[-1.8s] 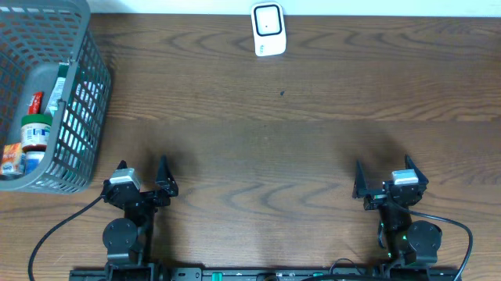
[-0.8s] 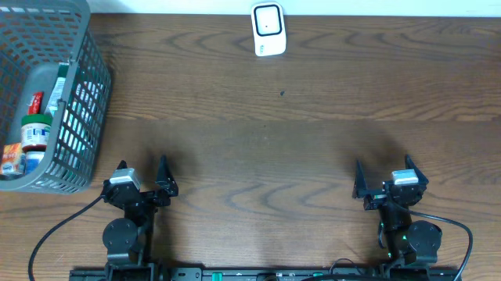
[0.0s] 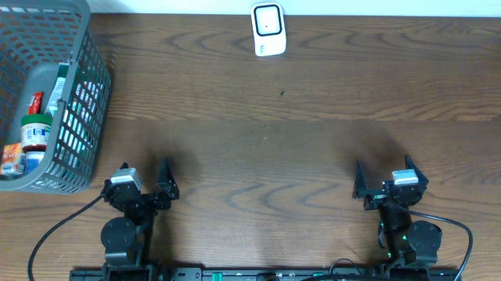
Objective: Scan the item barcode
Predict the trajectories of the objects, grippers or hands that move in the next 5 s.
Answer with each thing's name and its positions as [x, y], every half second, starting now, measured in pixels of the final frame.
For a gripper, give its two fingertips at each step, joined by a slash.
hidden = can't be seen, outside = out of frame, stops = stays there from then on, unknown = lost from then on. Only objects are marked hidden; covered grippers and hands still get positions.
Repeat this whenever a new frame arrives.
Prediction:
robot's left gripper: [127, 165]/[163, 159] [94, 157]/[141, 149] [56, 75]/[109, 68] [2, 80]/[48, 62] outside [8, 158]/[40, 133] [23, 162]/[54, 137] [19, 160]/[51, 132] [28, 174]/[62, 152] [35, 176]/[63, 157] [13, 155]/[38, 138]

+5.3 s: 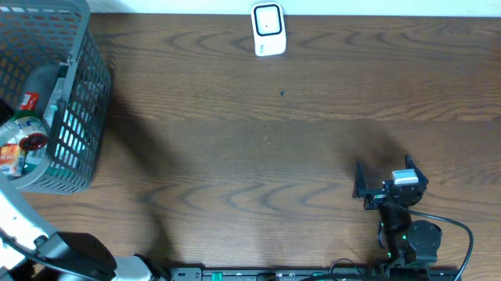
white tub with blue label: hidden hidden [173, 108] [259, 146] [281, 154] [279, 153] [284, 154] stops
robot's left gripper: outside/[1, 111] [2, 87]/[34, 65] [156, 108]/[186, 104] [249, 140]/[273, 144] [267, 149]/[295, 154] [266, 147]/[297, 152] [253, 117]/[287, 125] [148, 96]/[188, 90] [57, 85]/[99, 67] outside outside/[16, 103]

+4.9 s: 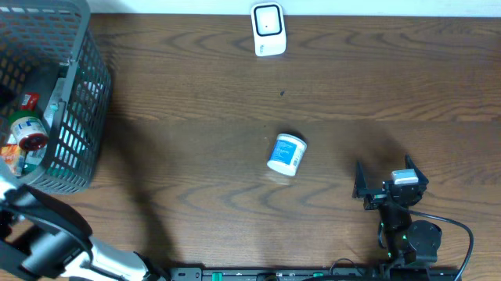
white tub with blue label: [287, 155] [287, 155] [287, 155] [287, 155] [287, 155] [287, 155] [287, 155] [316, 168] [398, 201] [438, 225] [444, 248]
jar with green lid: [28, 130] [28, 130] [29, 131] [30, 131] hidden hidden [230, 93] [256, 114] [249, 122] [231, 116] [229, 116]
robot's left gripper: outside/[3, 95] [16, 141]/[37, 122] [17, 142]/[38, 123] [21, 141]/[38, 125] outside/[6, 99] outside [163, 75]/[191, 72] [252, 108]/[277, 113] [259, 111]/[284, 118] [152, 84]/[187, 77] [114, 91]/[155, 77]

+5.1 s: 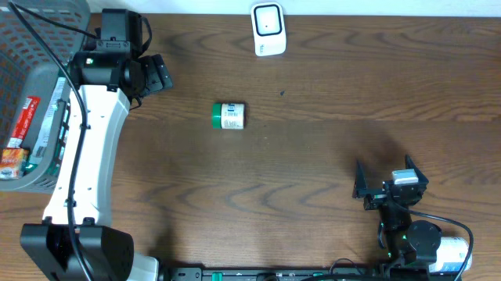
white tub with blue label: [445, 254] [445, 254] [445, 254] [445, 254] [445, 254] [445, 254] [445, 254] [445, 253] [445, 252] [431, 225] [381, 179]
robot's right gripper: [359, 161]/[402, 157] [359, 161]/[403, 156] [366, 163]/[411, 158] [376, 140]/[423, 140] [482, 184]/outside [475, 214]/[486, 265] [469, 226]/[470, 271] [452, 229]/[452, 271] [446, 234]/[447, 268] [432, 212]/[439, 239] [376, 164]/[389, 185]

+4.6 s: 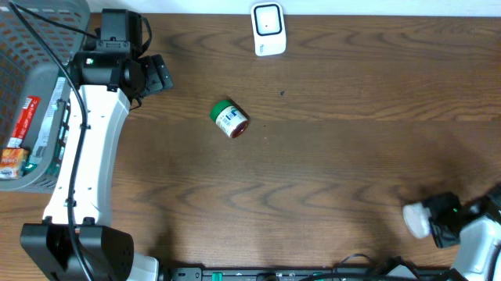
white tub with blue label: [427, 218] [369, 169] [314, 153] [288, 153] [293, 157] [300, 156] [305, 156] stops
robot's right gripper: [426, 203]/[434, 229] [363, 156]/[377, 176] [297, 134]/[318, 145] [274, 150]/[300, 155] [273, 157]/[308, 159] [280, 155]/[316, 155] [289, 158]/[325, 155] [290, 156]/[326, 153] [292, 154]/[329, 150] [275, 103]/[315, 97] [222, 107]/[256, 90]

